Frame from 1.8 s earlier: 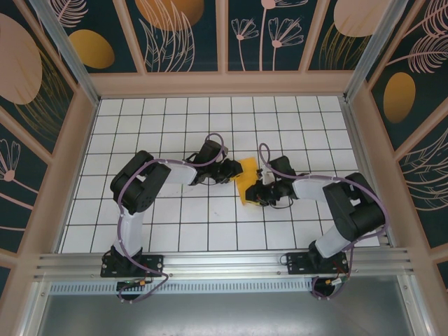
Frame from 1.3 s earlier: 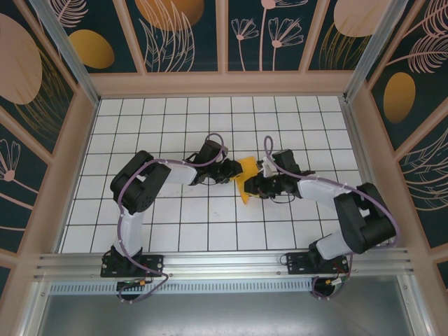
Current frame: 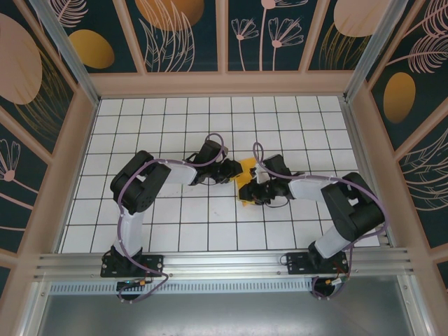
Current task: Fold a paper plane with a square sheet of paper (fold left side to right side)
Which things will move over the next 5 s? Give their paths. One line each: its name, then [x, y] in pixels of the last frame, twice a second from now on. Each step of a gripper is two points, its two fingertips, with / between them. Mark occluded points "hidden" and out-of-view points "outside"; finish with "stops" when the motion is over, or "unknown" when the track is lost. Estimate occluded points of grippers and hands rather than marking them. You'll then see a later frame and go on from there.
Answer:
robot's left gripper: [238, 175]/[242, 172] [238, 175]/[242, 172] [238, 175]/[242, 172] [238, 175]/[242, 172] [238, 175]/[242, 172] [238, 175]/[242, 172] [238, 175]/[243, 171] [229, 156]/[235, 152] [239, 181]/[245, 177] [238, 184]/[243, 180] [237, 185]/[242, 181]
robot's right gripper: [238, 198]/[242, 200] [239, 204]/[243, 206] [236, 198]/[240, 200] [236, 204]/[241, 206] [244, 188]/[249, 190] [257, 169]/[263, 173] [251, 182]/[253, 183] [247, 182]/[247, 183] [246, 180]/[247, 181] [248, 177]/[253, 181] [259, 181]/[261, 183]

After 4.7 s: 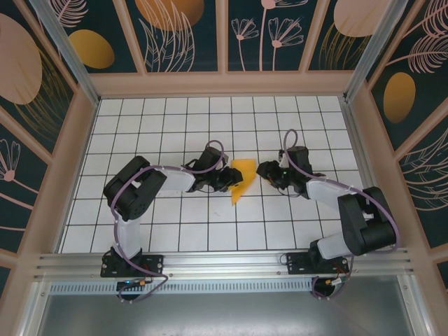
robot's left gripper: [237, 185]/[242, 181] [237, 185]/[242, 181] [238, 185]/[241, 182] [238, 185]/[241, 182] [238, 185]/[241, 183] [239, 184]/[241, 183] [236, 184]/[240, 182] [232, 183]/[236, 180] [228, 181]/[233, 178] [233, 165]/[237, 163] [233, 170]/[237, 168]
robot's right gripper: [256, 171]/[262, 176] [256, 185]/[258, 188] [248, 177]/[251, 180] [245, 176]/[248, 178] [244, 176]/[247, 178] [241, 175]/[244, 177] [241, 175]/[244, 177] [241, 177]/[244, 179] [241, 177]/[244, 179] [241, 176]/[245, 179] [243, 174]/[247, 177]

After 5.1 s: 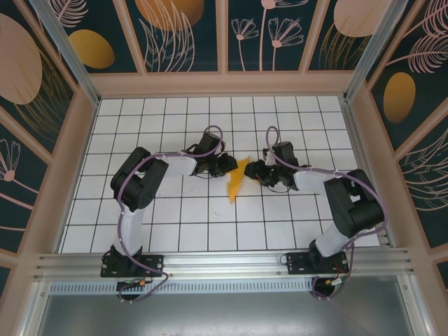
robot's right gripper: [244, 173]/[250, 177] [242, 185]/[252, 192] [237, 193]/[244, 198] [234, 192]/[237, 194] [235, 194]/[237, 195] [233, 197]/[236, 198] [236, 199]/[236, 199] [237, 194]/[240, 195] [238, 188]/[239, 188] [240, 188]/[244, 189] [246, 180]/[250, 182]

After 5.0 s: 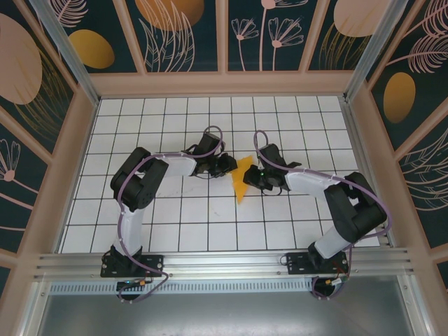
robot's left gripper: [233, 170]/[236, 168] [231, 169]/[236, 166] [237, 184]/[242, 182] [238, 188]/[240, 186] stops
robot's right gripper: [246, 180]/[250, 182] [248, 183]/[249, 184] [247, 183]/[248, 183] [248, 184]/[249, 185] [259, 168]/[265, 170] [262, 181]/[264, 182] [255, 181]/[258, 183] [249, 177]/[252, 178] [244, 177]/[248, 180] stops

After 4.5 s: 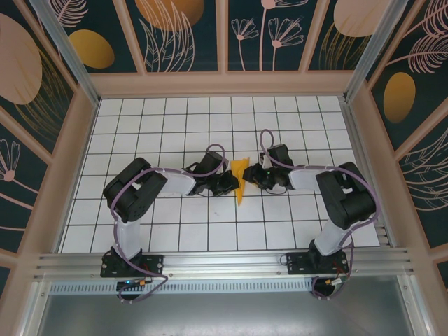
robot's left gripper: [238, 187]/[239, 187] [236, 187]/[238, 186] [227, 173]/[231, 170] [234, 168]/[238, 166] [236, 172]/[239, 169] [240, 171]/[241, 170] [238, 172]/[239, 171] [236, 172]/[237, 171] stops
robot's right gripper: [243, 178]/[249, 181] [243, 178]/[249, 181] [243, 178]/[249, 182] [242, 178]/[249, 181] [242, 178]/[248, 182] [242, 178]/[248, 182] [242, 178]/[248, 182] [242, 178]/[248, 182] [241, 179]/[249, 183] [243, 179]/[247, 182] [237, 185]/[240, 187]

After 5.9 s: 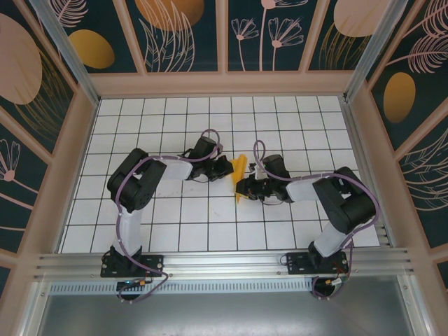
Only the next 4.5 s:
robot's right gripper: [234, 191]/[236, 192] [233, 191]/[235, 192] [232, 191]/[235, 193] [231, 192]/[233, 194] [231, 194]/[234, 195] [232, 181]/[237, 182] [234, 188]/[237, 190] [229, 195]/[233, 197] stops

